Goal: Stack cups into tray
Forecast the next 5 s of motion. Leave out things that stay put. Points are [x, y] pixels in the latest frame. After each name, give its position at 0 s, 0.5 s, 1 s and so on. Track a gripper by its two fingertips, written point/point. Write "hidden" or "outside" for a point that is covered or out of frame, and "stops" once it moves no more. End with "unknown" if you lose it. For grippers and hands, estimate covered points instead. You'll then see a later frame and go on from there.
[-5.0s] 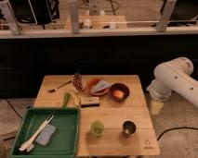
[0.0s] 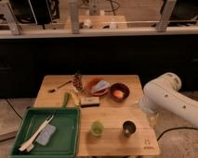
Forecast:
robot's right gripper: [150, 124]/[132, 105] [150, 127]/[130, 109] [149, 129]/[129, 112] [147, 132]/[128, 115] [146, 134]/[126, 119] [145, 133]/[124, 120] [141, 132]/[118, 125] [137, 132]/[114, 129] [135, 131]/[113, 130] [136, 130]/[114, 130] [139, 130]/[117, 130]

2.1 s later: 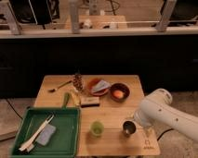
metal cup: [129, 129] [129, 129] [129, 129] [129, 129] [129, 129] [129, 129] [128, 129] [125, 127] [122, 126] [118, 124] [115, 123]
robot's right gripper: [146, 134]/[126, 119] [144, 133]/[122, 120] [139, 132]/[116, 127] [136, 131]/[114, 129] [135, 131]/[113, 130] [137, 130]/[115, 130] [138, 130]/[118, 130] [131, 129]/[125, 129] [128, 126]/[127, 126] [126, 123]/[125, 123] [121, 121]/[120, 121]

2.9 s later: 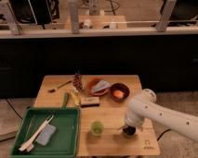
metal cup: [129, 129] [125, 127] [122, 126] [119, 124] [116, 123] [113, 121] [109, 120] [106, 119] [103, 117] [99, 116] [96, 115]
robot's right gripper: [139, 130]/[117, 130] [133, 130]/[123, 129] [128, 127]/[127, 127] [126, 123]/[124, 123] [122, 121]/[121, 121] [118, 119]/[117, 120] [109, 119]/[107, 119] [103, 115]/[102, 115] [101, 114]/[100, 115] [97, 115]/[96, 115] [95, 114]/[93, 114]

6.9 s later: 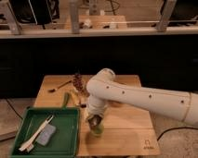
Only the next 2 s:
metal cup: [95, 121] [96, 124] [97, 124] stops
robot's right gripper: [93, 121]/[92, 121] [94, 123]/[93, 123] [97, 123]/[93, 124] [104, 121]/[86, 124] [107, 121]/[85, 124]

